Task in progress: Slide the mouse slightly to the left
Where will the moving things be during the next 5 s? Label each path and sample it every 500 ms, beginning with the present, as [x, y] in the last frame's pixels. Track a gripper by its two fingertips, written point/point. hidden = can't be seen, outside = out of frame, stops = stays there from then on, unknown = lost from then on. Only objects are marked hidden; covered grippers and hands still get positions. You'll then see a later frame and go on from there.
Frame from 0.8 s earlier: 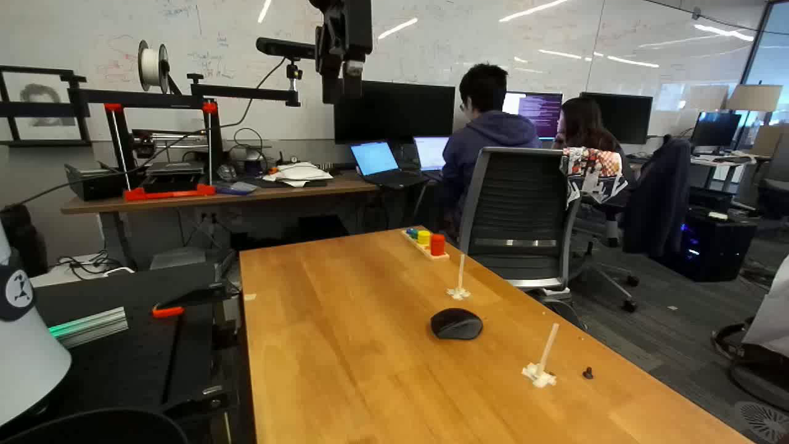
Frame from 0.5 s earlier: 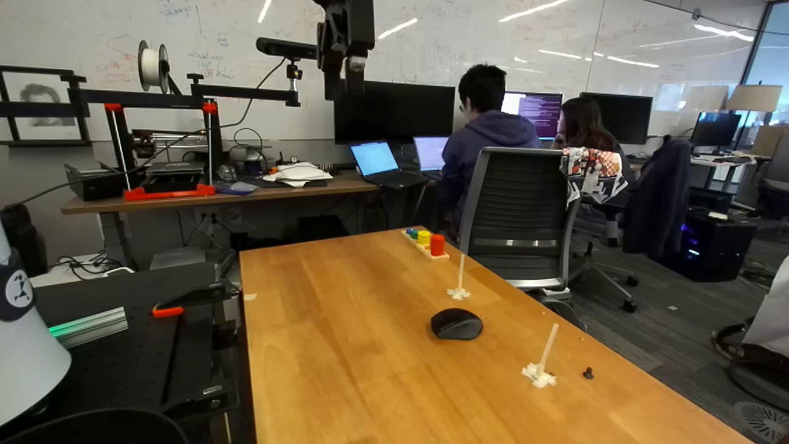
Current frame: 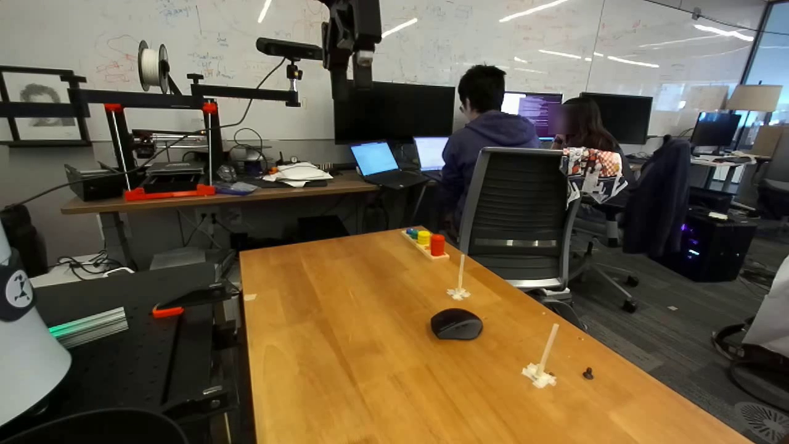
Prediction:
gripper: [364, 89]/[342, 99] [438, 48]/[413, 77] [461, 138]/[450, 141] [434, 204]/[434, 204] [428, 243]/[428, 243] [455, 279]/[455, 279] [453, 302]/[452, 302] [441, 313]/[441, 313] [444, 328]/[444, 327] [446, 327]/[446, 327] [448, 321]/[448, 320]

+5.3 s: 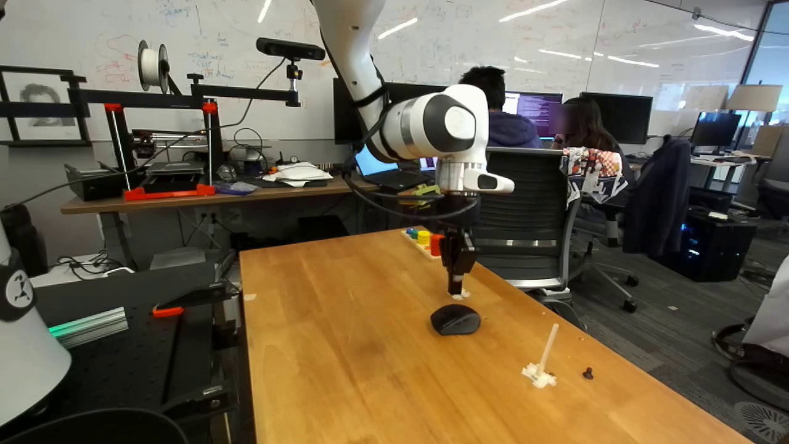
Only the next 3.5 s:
gripper: [455, 295]/[455, 294] [467, 235]/[467, 235] [461, 180]/[461, 179] [430, 158]/[430, 158] stops

